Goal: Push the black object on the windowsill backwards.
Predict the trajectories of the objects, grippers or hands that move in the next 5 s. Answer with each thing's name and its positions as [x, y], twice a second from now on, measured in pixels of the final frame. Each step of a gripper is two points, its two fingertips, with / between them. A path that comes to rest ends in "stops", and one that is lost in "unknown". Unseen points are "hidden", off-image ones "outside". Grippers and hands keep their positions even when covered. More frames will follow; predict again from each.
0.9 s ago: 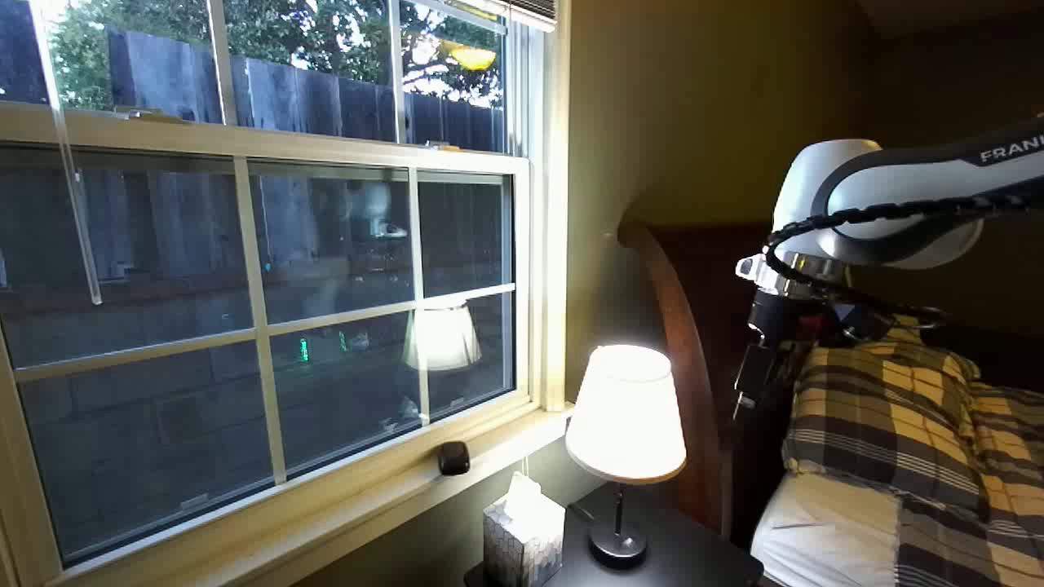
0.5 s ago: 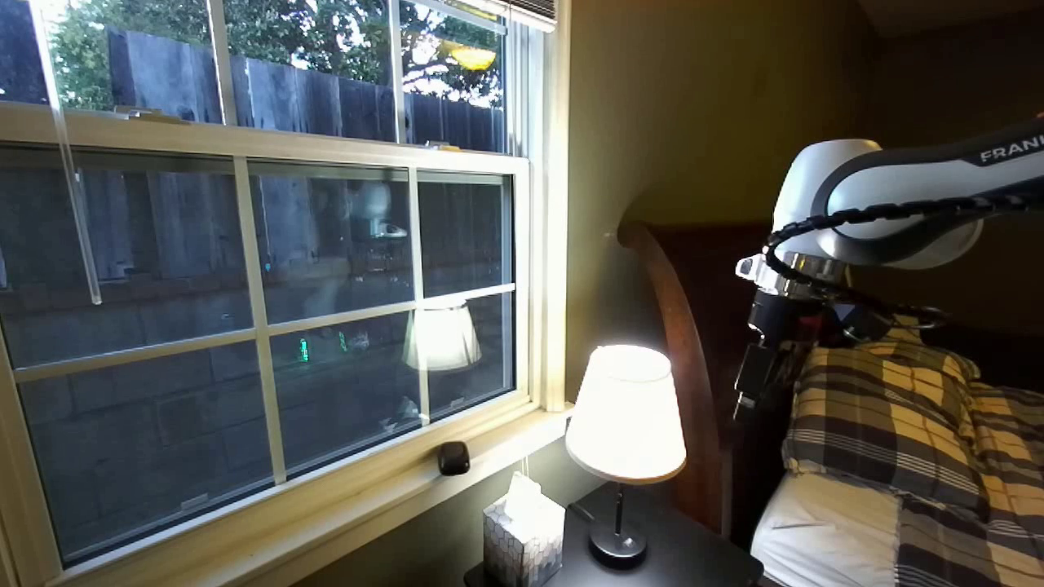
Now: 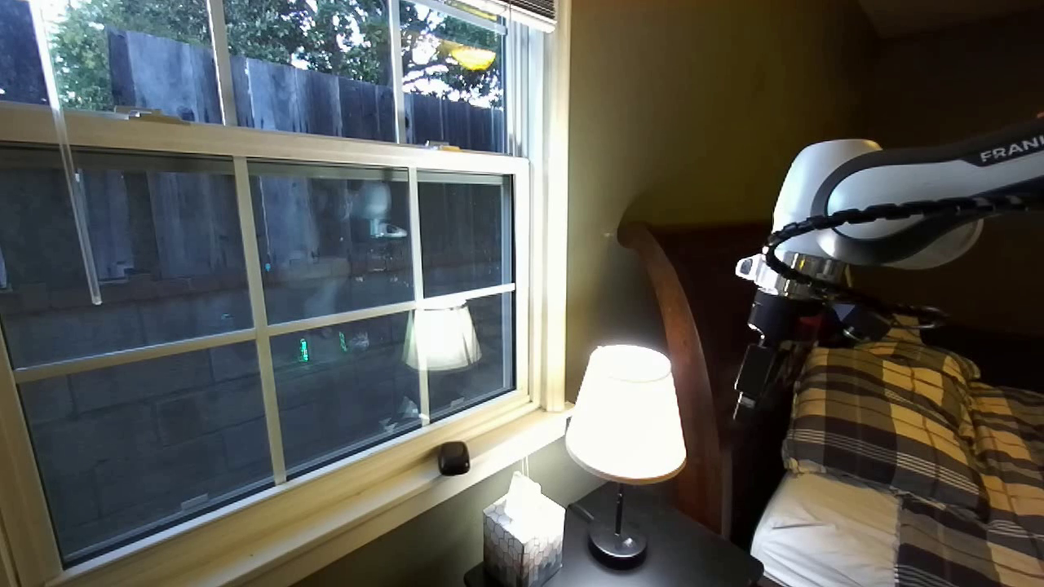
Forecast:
gripper: [764, 406]/[745, 423] [751, 411]/[738, 431] [671, 417]/[668, 444] [609, 439]/[609, 472] [562, 423]/[562, 455] [524, 437]/[524, 470] [522, 436]/[521, 468] [522, 430]/[521, 461] [517, 435]/[516, 464] [506, 437]/[505, 466] [500, 440]/[493, 469]

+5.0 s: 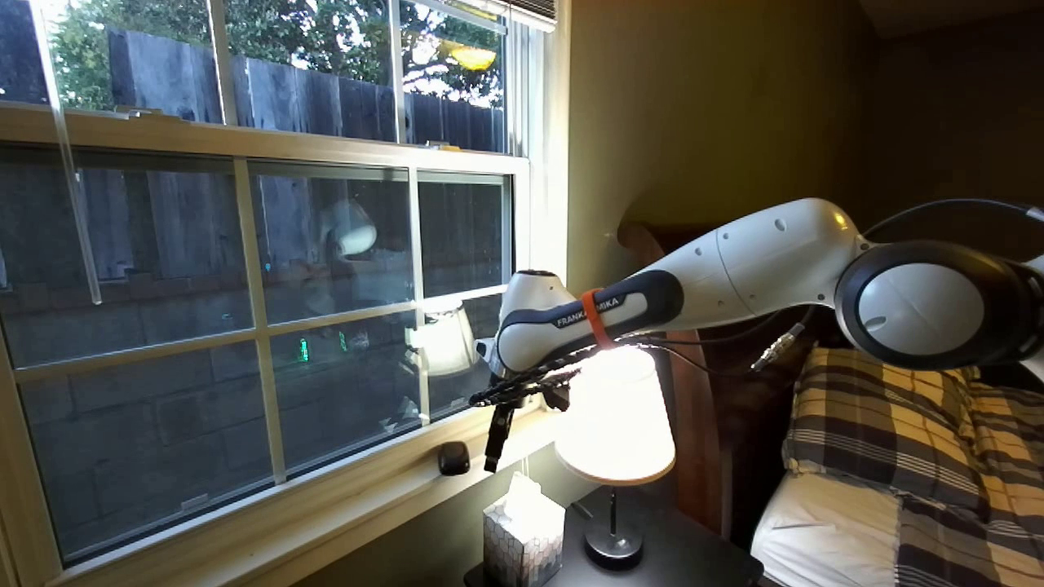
gripper: [500, 440]/[493, 469] [499, 438]/[486, 468] [506, 435]/[493, 467] [503, 445]/[486, 476] [494, 454]/[472, 486] [488, 461]/[464, 492] [481, 468]/[456, 499] [474, 469]/[449, 499] [469, 468]/[446, 498] [462, 466]/[444, 498] [459, 469]/[441, 502]

